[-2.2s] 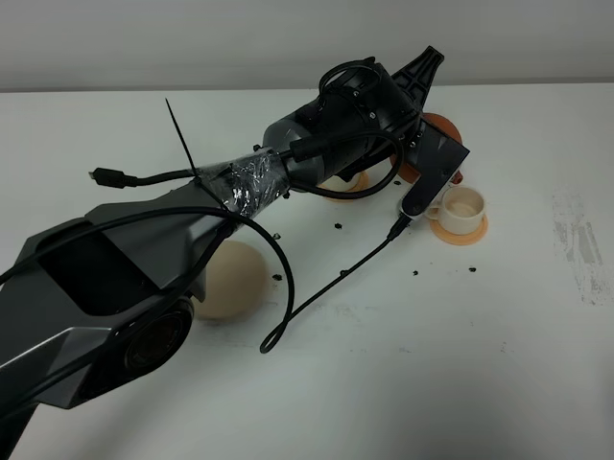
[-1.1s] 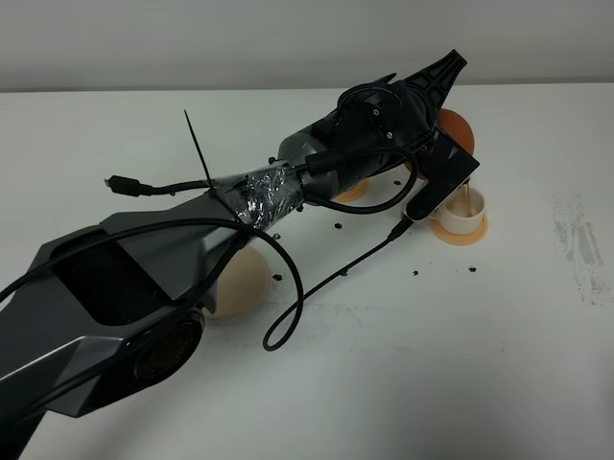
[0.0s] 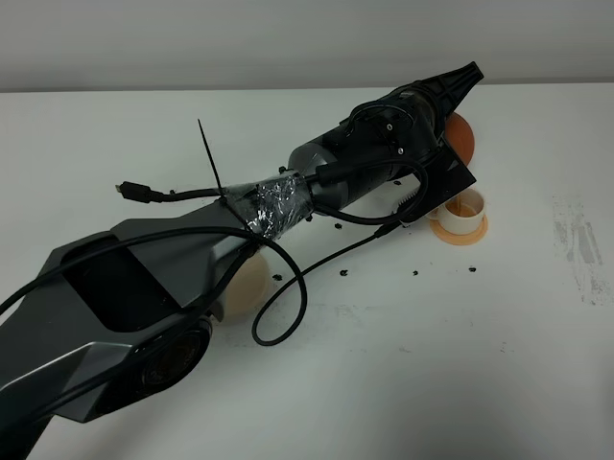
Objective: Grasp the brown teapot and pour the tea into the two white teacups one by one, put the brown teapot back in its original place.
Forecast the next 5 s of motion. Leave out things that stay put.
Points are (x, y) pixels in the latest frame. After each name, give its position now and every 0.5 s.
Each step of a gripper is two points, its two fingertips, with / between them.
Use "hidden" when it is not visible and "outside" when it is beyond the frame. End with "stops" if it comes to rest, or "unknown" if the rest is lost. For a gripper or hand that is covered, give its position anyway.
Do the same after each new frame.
brown teapot: (437, 147) (441, 145) (444, 143) (442, 139) (441, 137) (443, 139) (446, 140) (447, 143) (450, 143) (453, 142) (457, 140)
black robot gripper: (412, 116)/(423, 108) (417, 112)/(429, 105) (421, 108)/(433, 102) (422, 105)/(434, 98) (422, 102)/(434, 96) (426, 102)/(438, 97) (429, 102)/(441, 98) (432, 104)/(445, 100) (436, 104)/(448, 100) (439, 102)/(451, 98) (442, 100)/(455, 97)

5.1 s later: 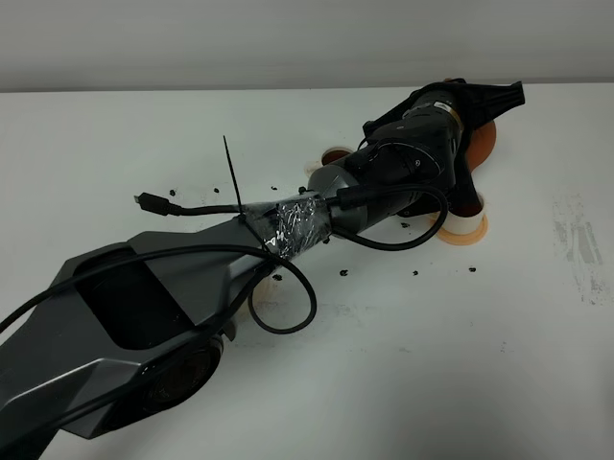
brown teapot: (458, 140) (454, 144) (452, 126) (436, 185) (415, 248) (403, 276) (345, 244) (263, 240) (218, 260) (212, 264) (216, 270)
black robot gripper: (443, 100)/(456, 97) (431, 110)/(443, 104) (413, 109)/(423, 99) (385, 181)/(390, 168) (365, 260)/(364, 245) (359, 297)/(354, 284) (312, 273)/(302, 262) (237, 275)/(223, 266) (193, 296)/(179, 287) (187, 299)/(173, 290) (190, 304)/(177, 295)

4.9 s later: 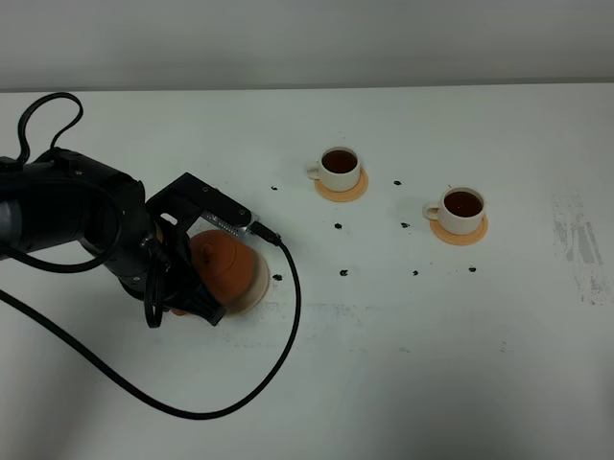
black robot gripper: (190, 304)/(177, 295) (196, 305)/(174, 292) (208, 298)/(151, 265) (180, 257)/(125, 217) outside outside outside outside outside outside outside

